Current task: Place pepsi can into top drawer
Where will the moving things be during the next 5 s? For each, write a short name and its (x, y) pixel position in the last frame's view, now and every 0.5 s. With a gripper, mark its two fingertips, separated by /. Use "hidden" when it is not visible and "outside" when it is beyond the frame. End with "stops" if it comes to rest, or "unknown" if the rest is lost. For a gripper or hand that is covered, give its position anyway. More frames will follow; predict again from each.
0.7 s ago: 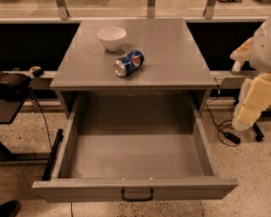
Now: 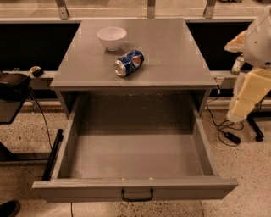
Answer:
blue pepsi can: (129, 63) (129, 63) (129, 63) (129, 63) (129, 63) (129, 63) (138, 64) (135, 64) (141, 61) (153, 68) (168, 95)
robot gripper with yellow fingers: (225, 48)/(232, 120) (192, 35)/(212, 99) (160, 21)/(193, 79) (152, 22)/(186, 73) (137, 33)/(173, 74) (121, 50)/(158, 79) (125, 65)/(153, 80) (123, 65)/(144, 78) (129, 61)/(147, 77) (141, 66)/(158, 86) (155, 94)/(173, 115)

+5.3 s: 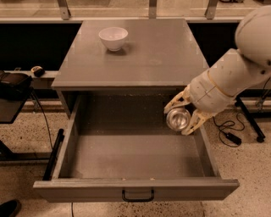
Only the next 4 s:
blue pepsi can: (178, 114) (169, 119) (143, 132) (119, 137) (105, 124) (108, 130) (110, 135) (111, 136) (112, 139)
robot gripper with yellow fingers: (165, 112)/(183, 134) (157, 118)/(175, 140) (132, 129)/(151, 152) (108, 135)/(127, 157) (95, 123)/(112, 143) (98, 128)/(113, 146) (101, 134)/(116, 150) (101, 135)/(116, 152) (101, 134)/(119, 154)

